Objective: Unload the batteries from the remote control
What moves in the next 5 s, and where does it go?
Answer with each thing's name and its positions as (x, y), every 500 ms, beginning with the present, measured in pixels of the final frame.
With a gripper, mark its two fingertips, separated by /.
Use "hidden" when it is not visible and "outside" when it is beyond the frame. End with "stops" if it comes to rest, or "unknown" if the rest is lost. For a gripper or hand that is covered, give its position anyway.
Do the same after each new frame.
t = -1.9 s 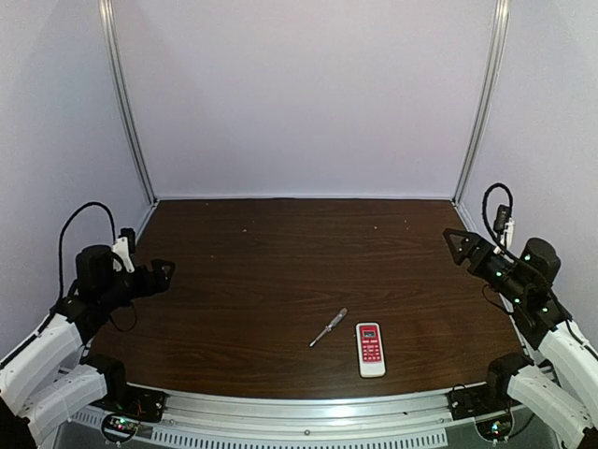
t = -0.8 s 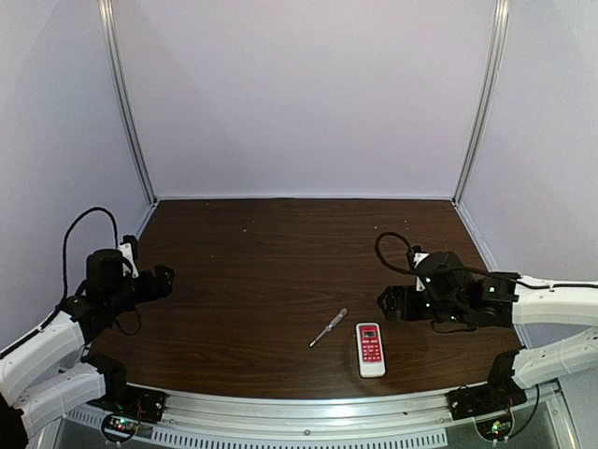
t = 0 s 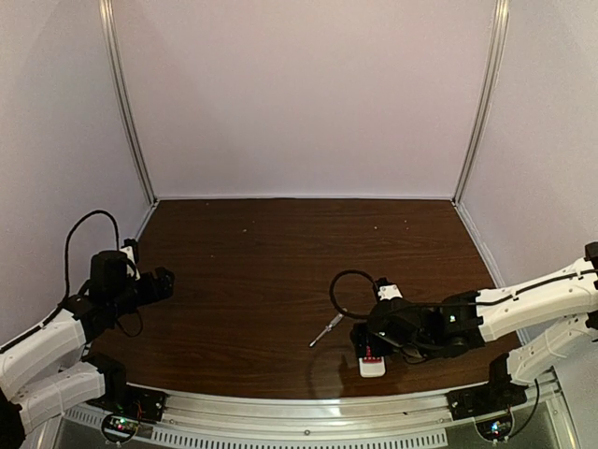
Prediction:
red and white remote control: (370, 350) (370, 350) (370, 350) (370, 350) (370, 350) (370, 345) (370, 339) (367, 323) (361, 308) (346, 327) (333, 338)
left gripper: (170, 281)/(173, 274) (175, 283)/(177, 277) (176, 286)/(179, 279) (177, 286)/(179, 280) (177, 286)/(179, 280) (179, 285)/(179, 277) (182, 284)/(178, 275) (189, 275)/(182, 267) (198, 264)/(190, 256) (221, 275)/(211, 258) (243, 296)/(237, 267)
right gripper: (353, 340)/(376, 335) (350, 364)/(383, 359) (348, 368)/(385, 364) (352, 369)/(387, 366) (357, 367)/(385, 365) (360, 362)/(385, 359) (362, 356)/(387, 352) (361, 339)/(384, 334) (356, 324)/(380, 316) (346, 341)/(366, 330) (338, 351)/(355, 336)

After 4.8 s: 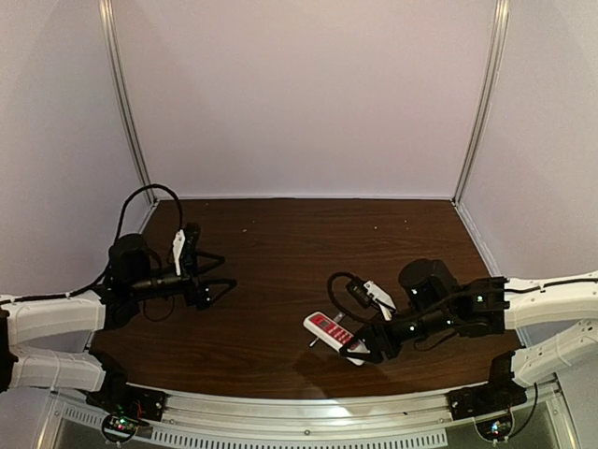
red and white remote control: (336, 339) (329, 337) (318, 336) (308, 334) (304, 334) (302, 336) (300, 338) (302, 338) (305, 336) (311, 327) (325, 309)
left gripper: (235, 283)/(224, 259) (255, 317)/(258, 279) (262, 333)/(272, 291) (268, 338)/(280, 297) (275, 340)/(286, 305) (282, 341)/(292, 313) (288, 343)/(297, 322) (294, 342)/(300, 327) (300, 340)/(303, 329) (305, 332)/(306, 321) (318, 314)/(314, 302)
right gripper: (340, 352)/(358, 338) (334, 349)/(350, 335) (325, 347)/(338, 332) (316, 343)/(328, 330) (313, 344)/(324, 331) (311, 345)/(322, 333) (310, 347)/(319, 334) (311, 344)/(319, 333) (313, 338)/(319, 328) (317, 326)/(324, 313) (336, 319)/(345, 297)

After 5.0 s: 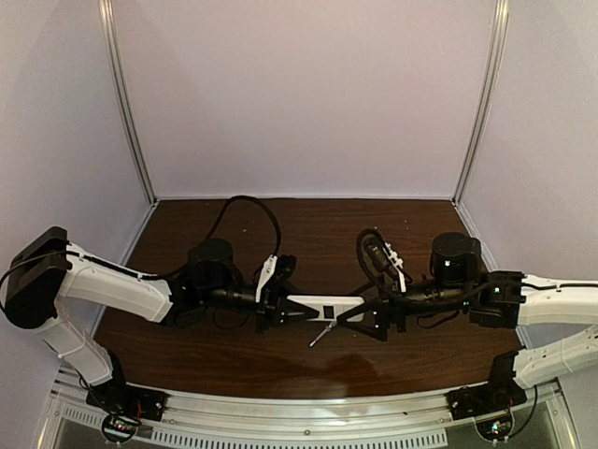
red and white remote control: (325, 309) (326, 305) (325, 305) (324, 308) (323, 311) (322, 308) (320, 305) (316, 308) (315, 308) (306, 306) (298, 305)
white battery cover: (352, 311) (353, 307) (352, 306) (351, 309) (350, 312) (349, 310) (347, 309) (342, 311) (341, 310) (333, 308) (324, 306)
left gripper: (319, 313)/(314, 301) (320, 310)/(315, 299) (320, 309)/(315, 298) (319, 311)/(314, 296) (319, 314)/(314, 293) (296, 309)/(284, 287) (275, 306)/(257, 283) (279, 318)/(269, 294) (284, 316)/(276, 296) (286, 309)/(280, 294) (288, 305)/(283, 295)
right gripper: (337, 319)/(347, 297) (333, 315)/(341, 297) (330, 314)/(338, 297) (328, 315)/(336, 300) (327, 316)/(333, 303) (324, 313)/(330, 301) (321, 310)/(327, 299) (316, 313)/(322, 302) (315, 312)/(320, 302) (308, 311)/(314, 300) (300, 308)/(305, 299)

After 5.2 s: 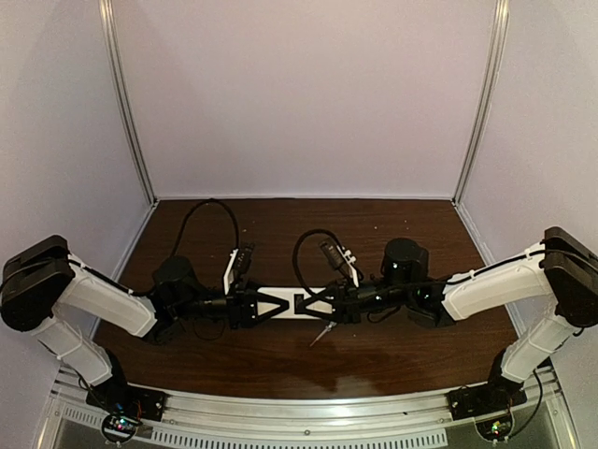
red and white remote control: (295, 303) (295, 304) (291, 299) (281, 292) (275, 298) (275, 305) (274, 295) (272, 290) stops
white battery cover: (321, 304) (321, 304) (317, 298) (306, 289) (298, 296) (297, 304) (296, 294) (294, 289) stops
left gripper: (289, 305)/(284, 296) (290, 305)/(285, 297) (285, 300)/(281, 293) (277, 293)/(274, 288) (272, 298)/(269, 294) (272, 304)/(269, 300) (271, 294)/(268, 291) (270, 289)/(267, 286) stops
right gripper: (297, 307)/(303, 297) (296, 307)/(302, 297) (298, 300)/(305, 290) (306, 286)/(312, 280) (314, 285)/(319, 281) (314, 286)/(319, 282) (306, 283)/(311, 279) (299, 284)/(304, 280) (297, 287)/(300, 285) (295, 285)/(298, 287) (293, 286)/(297, 289)

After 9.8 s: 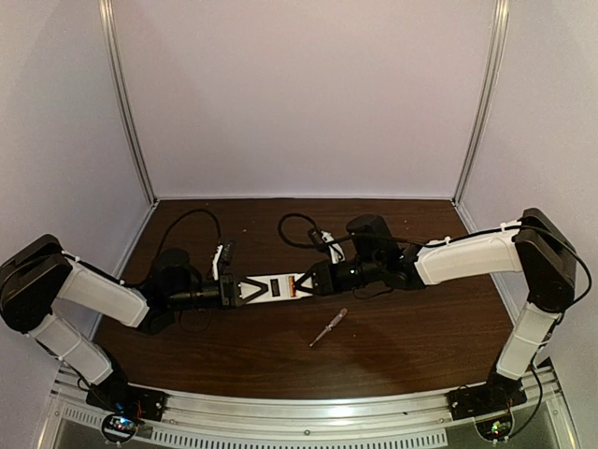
red and white remote control: (271, 288) (269, 287) (268, 284) (265, 282) (263, 281) (263, 282) (262, 281) (261, 279) (260, 279) (263, 293) (266, 310)
white battery cover: (305, 285) (309, 286) (314, 287) hidden hidden hidden hidden (401, 298) (401, 298) hidden hidden
left gripper: (268, 287)/(265, 283) (267, 285)/(264, 281) (265, 282)/(262, 279) (263, 281)/(260, 277) (261, 280)/(258, 277) (260, 281)/(257, 278) (259, 280)/(256, 277) (258, 278)/(255, 276) (258, 278)/(255, 276) (261, 291)/(258, 289) (265, 308)/(262, 306)
right gripper: (295, 284)/(298, 287) (300, 285)/(302, 288) (305, 285)/(308, 288) (335, 288)/(338, 288) (368, 292)/(371, 290) (385, 300)/(388, 298) (389, 303)/(393, 299) (385, 303)/(396, 297) (372, 296)/(387, 291) (356, 303)/(372, 298) (340, 315)/(358, 309)

